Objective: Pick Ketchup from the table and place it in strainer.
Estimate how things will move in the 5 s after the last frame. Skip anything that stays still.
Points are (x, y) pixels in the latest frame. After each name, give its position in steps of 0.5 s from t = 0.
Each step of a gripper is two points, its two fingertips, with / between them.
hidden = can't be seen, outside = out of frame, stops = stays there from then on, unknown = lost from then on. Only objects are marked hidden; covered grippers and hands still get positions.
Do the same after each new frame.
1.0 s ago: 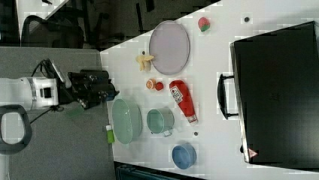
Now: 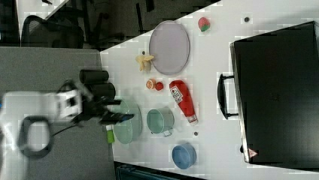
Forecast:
red ketchup bottle: (183, 99) (183, 99) (183, 99) (180, 104) (164, 104) (145, 102) (126, 101) (112, 113) (104, 128) (112, 127) (120, 125)
black robot gripper: (134, 116)/(121, 102) (157, 107)/(149, 101) (173, 97)/(167, 96) (186, 100)/(180, 99) (173, 100)/(167, 99) (154, 99)/(148, 98) (134, 98)/(129, 98) (120, 111)/(115, 110) (111, 127)/(107, 126) (114, 125)/(108, 122) (117, 123)/(108, 119)

